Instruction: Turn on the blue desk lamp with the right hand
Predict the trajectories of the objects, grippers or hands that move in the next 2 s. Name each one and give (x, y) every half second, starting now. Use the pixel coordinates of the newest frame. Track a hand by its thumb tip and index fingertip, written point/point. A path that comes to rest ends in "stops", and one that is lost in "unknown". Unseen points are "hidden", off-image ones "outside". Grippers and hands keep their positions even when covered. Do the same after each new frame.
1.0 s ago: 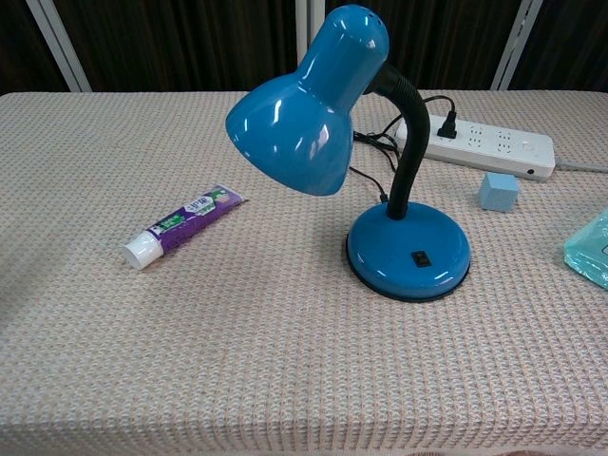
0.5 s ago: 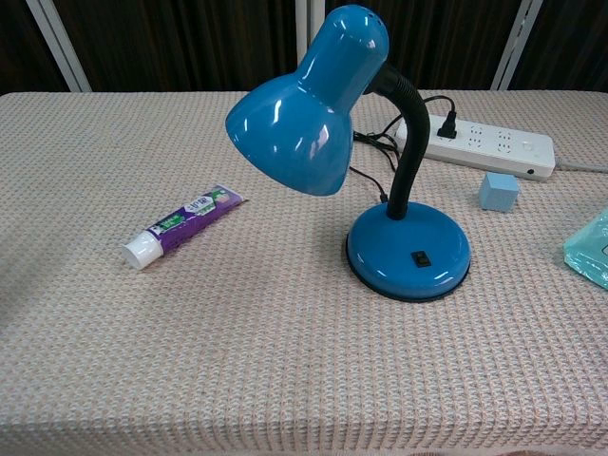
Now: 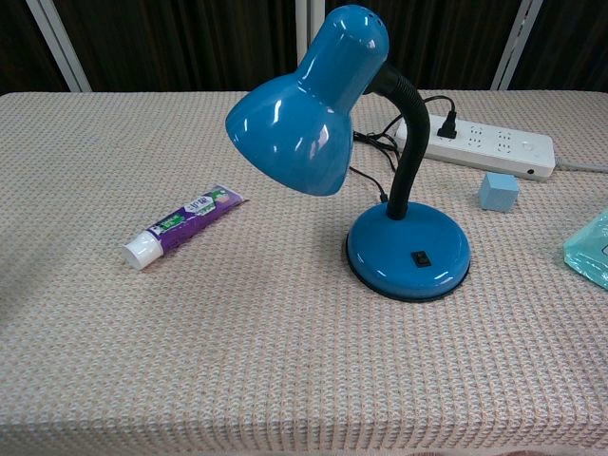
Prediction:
right robot hand: outside outside (548, 276)/(464, 237) (520, 284)/(440, 248) (505, 297)/(423, 258)

